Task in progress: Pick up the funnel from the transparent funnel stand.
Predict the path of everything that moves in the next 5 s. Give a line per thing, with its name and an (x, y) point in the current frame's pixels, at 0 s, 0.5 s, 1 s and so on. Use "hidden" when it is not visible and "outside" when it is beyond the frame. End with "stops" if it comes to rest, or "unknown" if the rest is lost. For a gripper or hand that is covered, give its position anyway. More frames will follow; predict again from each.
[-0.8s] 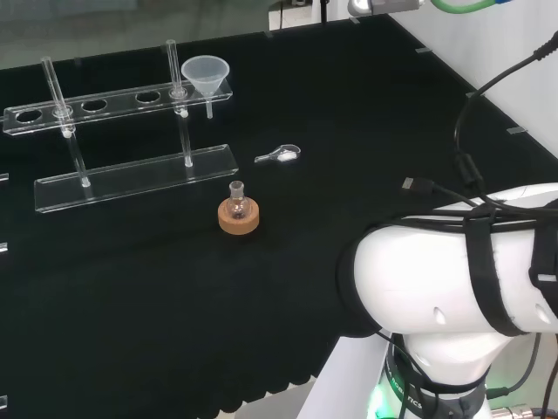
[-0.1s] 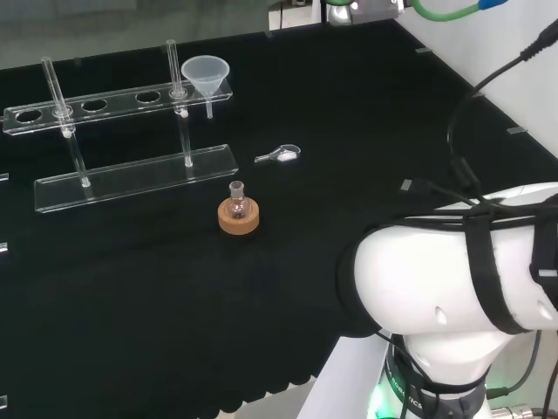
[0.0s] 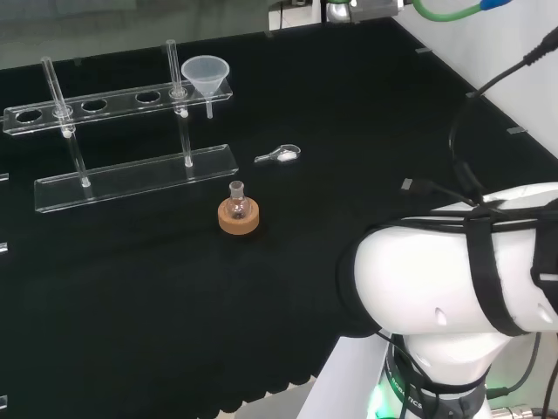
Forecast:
robot's hand: outside outside outside outside (213, 8) (203, 28) (197, 46) (191, 57) (195, 64) (201, 68) (216, 65)

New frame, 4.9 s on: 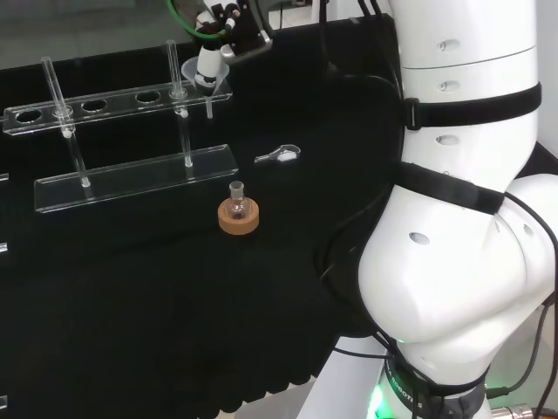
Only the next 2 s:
robot's hand: (213, 65) (203, 66) (202, 71) (209, 75) (212, 78)

